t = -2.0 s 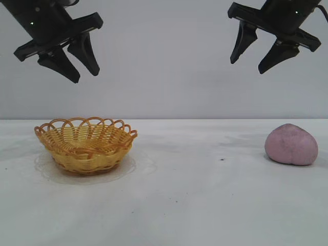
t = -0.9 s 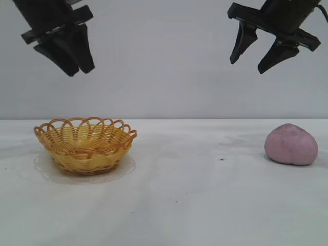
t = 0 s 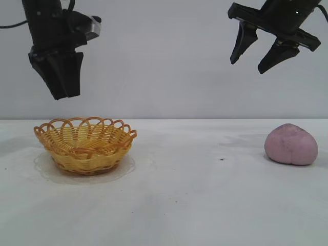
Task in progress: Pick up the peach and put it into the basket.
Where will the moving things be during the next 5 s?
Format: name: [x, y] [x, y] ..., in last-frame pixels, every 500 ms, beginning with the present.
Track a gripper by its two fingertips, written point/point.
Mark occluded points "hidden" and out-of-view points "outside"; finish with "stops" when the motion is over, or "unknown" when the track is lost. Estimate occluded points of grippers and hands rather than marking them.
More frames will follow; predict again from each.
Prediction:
yellow wicker basket: [86, 146] [86, 146] [86, 146] [101, 135] [132, 114] [162, 102] [179, 115] [179, 128] [179, 134] [178, 140] [178, 143]
left gripper: [60, 98]/[74, 96] [70, 110]/[85, 109] [65, 117]/[78, 119] [69, 118]/[80, 125] [91, 102]/[96, 101] [109, 107]/[115, 100] [127, 130]/[131, 122] [126, 143]/[133, 133] [112, 145]/[133, 129] [98, 147]/[132, 124] [75, 119]/[121, 97]

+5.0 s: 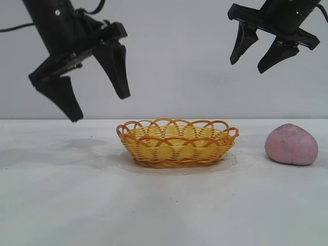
left gripper: [77, 120]/[125, 97] [50, 99]/[73, 89] [17, 80]/[18, 83] outside outside outside outside outside outside outside outside
right gripper: [232, 64]/[260, 72] [232, 64]/[260, 72] [232, 64]/[260, 72] [232, 64]/[260, 72] [232, 64]/[260, 72] [232, 64]/[260, 73] [232, 64]/[260, 72] [232, 65]/[259, 72] [235, 68]/[257, 72] [257, 64]/[279, 66] [276, 74]/[302, 77]

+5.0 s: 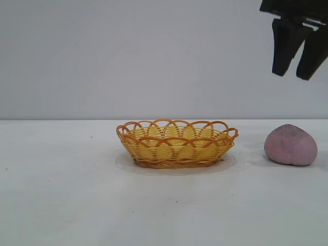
pink peach: [291, 145] [287, 136] [280, 120] [242, 84] [184, 110] [173, 127] [173, 137] stops
right gripper: [278, 75]/[303, 78] [282, 108]/[303, 110] [281, 107]/[294, 105] [246, 74]/[256, 70] [188, 102]/[198, 98] [172, 115]/[185, 113] [175, 109]/[199, 113] [202, 79]/[235, 83] [265, 66]/[287, 70] [315, 56]/[327, 59] outside

